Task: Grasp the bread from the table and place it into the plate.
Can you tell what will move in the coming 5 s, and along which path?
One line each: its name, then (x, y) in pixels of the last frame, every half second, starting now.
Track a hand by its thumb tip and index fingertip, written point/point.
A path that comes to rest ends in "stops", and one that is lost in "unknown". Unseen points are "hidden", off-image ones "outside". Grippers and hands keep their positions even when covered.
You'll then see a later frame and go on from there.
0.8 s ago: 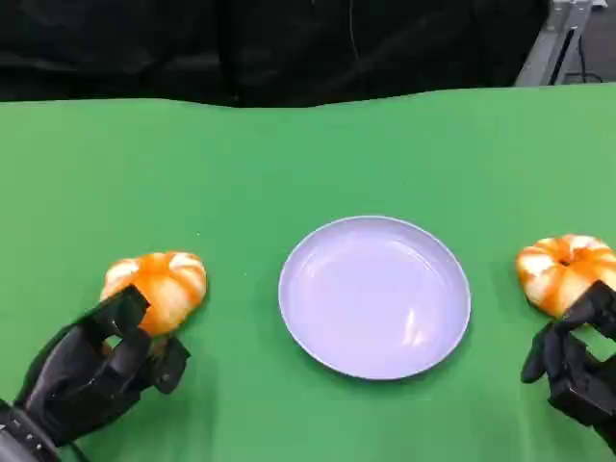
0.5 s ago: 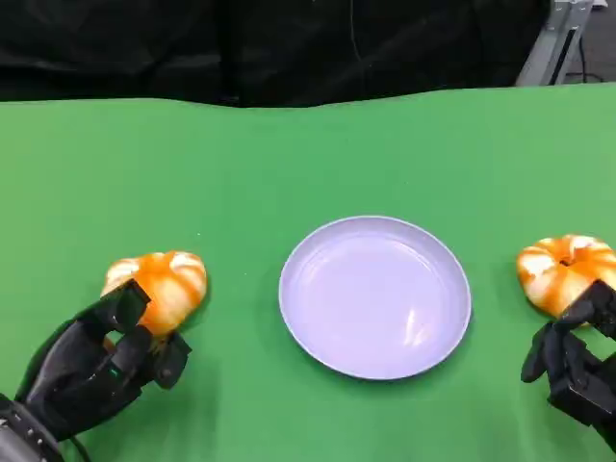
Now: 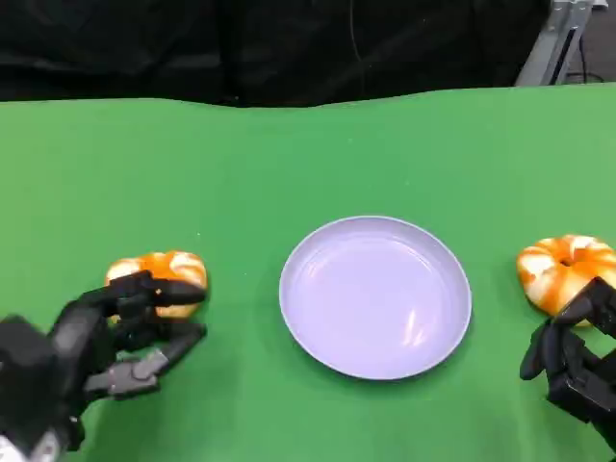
orange striped bread roll: (154, 294) (154, 294) (154, 294) (158, 294) (158, 295) (179, 262) (200, 234) (233, 222) (328, 217) (357, 236) (363, 253)
left black robot hand: (200, 331)/(201, 294) (185, 340)/(182, 236) (177, 336)/(174, 252) (175, 326)/(180, 257) (174, 324)/(181, 258) (198, 291)/(200, 231) (221, 261)/(219, 207) (254, 247)/(251, 193) (345, 247)/(351, 190) (370, 268)/(385, 213) (374, 285)/(393, 232)

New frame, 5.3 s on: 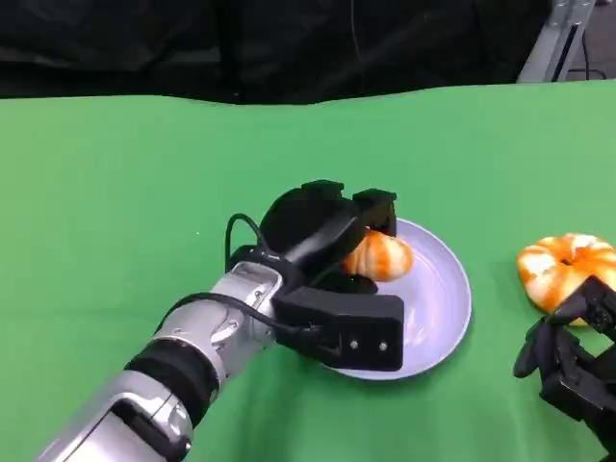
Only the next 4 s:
orange striped bread roll: (361, 254) (362, 258) (373, 274) (384, 290) (388, 296) stops
left black robot hand: (372, 287)/(391, 233) (372, 290)/(391, 237) (376, 289)/(393, 223) (380, 289)/(396, 209) (386, 284)/(399, 198) (337, 286)/(351, 228) (263, 294)/(288, 276) (198, 304)/(237, 321) (134, 314)/(187, 366)

